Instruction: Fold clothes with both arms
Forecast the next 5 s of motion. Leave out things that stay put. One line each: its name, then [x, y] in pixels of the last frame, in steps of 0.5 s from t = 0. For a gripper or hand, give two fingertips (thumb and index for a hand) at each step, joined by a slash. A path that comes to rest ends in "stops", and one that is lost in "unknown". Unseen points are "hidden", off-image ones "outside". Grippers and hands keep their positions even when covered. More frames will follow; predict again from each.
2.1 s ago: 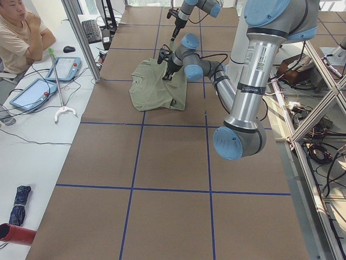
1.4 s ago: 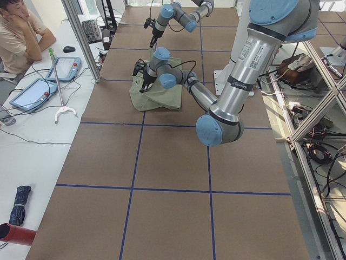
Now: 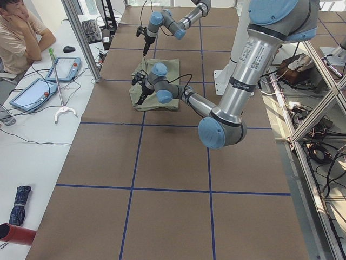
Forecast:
olive green shirt: [155, 85] [155, 85] [155, 85] [155, 85] [155, 85] [148, 90] [142, 94] [139, 97] [137, 99] stops
robot's left gripper: [140, 104]/[145, 96] [159, 110]/[163, 98] [173, 111]/[174, 103] [177, 110]/[177, 103] [176, 109]/[176, 108] [156, 116]/[156, 116] [120, 120]/[120, 119] [106, 119]/[107, 118] [113, 115]/[119, 107] [118, 113]/[125, 104] [119, 114]/[126, 104]
robot's right gripper: [145, 56]/[147, 49] [146, 54]/[148, 48] [146, 54]/[148, 47] [146, 54]/[148, 47] [146, 54]/[148, 47] [146, 54]/[149, 47] [147, 55]/[149, 48] [149, 57]/[151, 51] [147, 67]/[151, 61] [150, 75]/[154, 71] [154, 78]/[157, 74]

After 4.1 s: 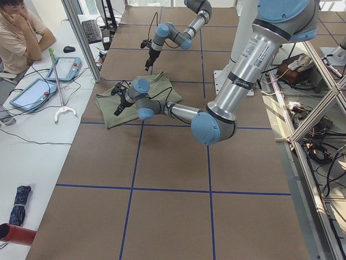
olive green shirt: [136, 99] [136, 99] [136, 99] [136, 99] [136, 99] [144, 94] [153, 89] [159, 84] stops
person's hand: [14, 19]/[5, 15] [14, 19]/[5, 15] [14, 19]/[5, 15] [14, 19]/[5, 15] [14, 19]/[5, 15] [14, 19]/[7, 14] [14, 18]/[8, 13] [14, 18]/[10, 12] [16, 18]/[12, 11] [17, 18]/[14, 11] [18, 18]/[15, 10]
robot's left gripper: [115, 114]/[122, 104] [119, 114]/[126, 104] [119, 114]/[126, 104] [119, 114]/[126, 105] [119, 114]/[126, 104] [120, 112]/[128, 103] [122, 111]/[129, 102] [123, 111]/[130, 101] stops
robot's right gripper: [147, 71]/[151, 66] [151, 77]/[155, 72] [154, 78]/[157, 74] [155, 77]/[155, 76] [159, 71]/[159, 71] [179, 63]/[179, 63] [185, 63]/[187, 60] [187, 69]/[186, 61] [190, 73]/[187, 65] [190, 72]/[188, 68] [187, 69]/[187, 69]

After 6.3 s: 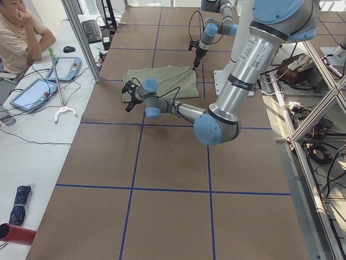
person's hand: [19, 17]/[17, 10] [19, 17]/[16, 9] [19, 17]/[17, 9] [20, 17]/[18, 9] [19, 17]/[17, 10] [18, 18]/[15, 11] [18, 19]/[13, 13] stops
robot's left gripper: [127, 110]/[134, 100] [140, 106]/[146, 94] [173, 96]/[174, 83] [194, 96]/[190, 86] [200, 97]/[196, 88] [201, 96]/[197, 88] [201, 96]/[197, 89] [200, 97]/[197, 89] [198, 93]/[196, 90] [196, 91]/[196, 91] [198, 94]/[195, 86]
robot's right gripper: [194, 70]/[194, 65] [190, 65]/[190, 61] [186, 55]/[188, 54] [182, 53]/[185, 51] stops

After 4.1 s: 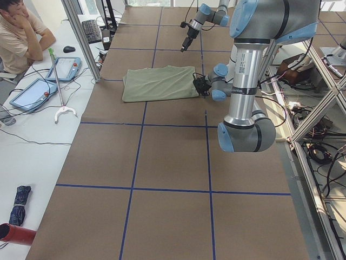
robot's right gripper: [181, 52]/[184, 51] [181, 52]/[184, 51] [181, 53]/[184, 51] [181, 53]/[184, 52] [181, 53]/[184, 52] [181, 53]/[184, 52] [181, 54]/[184, 52] [180, 58]/[184, 57] [181, 66]/[186, 64] [186, 70]/[190, 68] [187, 71]/[191, 69]

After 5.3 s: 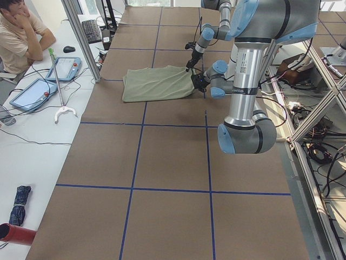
olive green shirt: [159, 84] [159, 84] [161, 83] [167, 80] [172, 77] [168, 80] [164, 83] [163, 83] stops
robot's left gripper: [195, 88]/[195, 88] [195, 88]/[195, 88] [197, 83]/[197, 83] [204, 70]/[204, 70] [197, 67]/[197, 67] [174, 78]/[174, 78] [159, 86]/[159, 86] [149, 88]/[149, 87] [146, 92]/[146, 92] [146, 92]/[147, 87] [144, 91]/[148, 81]
robot's right gripper: [186, 72]/[190, 69] [186, 71]/[187, 71] [186, 66]/[187, 66] [191, 54]/[192, 54] [189, 53]/[189, 52] [174, 60]/[174, 59] [161, 67]/[161, 66] [153, 68]/[154, 68] [150, 71]/[152, 70] [147, 70]/[151, 66] [151, 72]/[157, 66]

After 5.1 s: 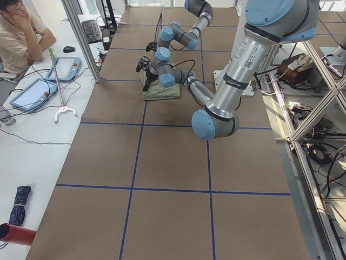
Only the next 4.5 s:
robot's left gripper: [144, 91]/[148, 81] [144, 91]/[148, 81] [144, 91]/[148, 81] [145, 90]/[149, 80] [140, 96]/[148, 88] [131, 121]/[142, 110] [145, 159]/[153, 144] [156, 179]/[162, 161] [165, 186]/[169, 167] [168, 188]/[172, 168]
robot's right gripper: [153, 73]/[159, 67] [157, 76]/[161, 69] [146, 71]/[150, 63] [135, 64]/[140, 57] [142, 45]/[144, 38] [157, 16]/[156, 10] [176, 4]/outside [180, 4]/outside stops

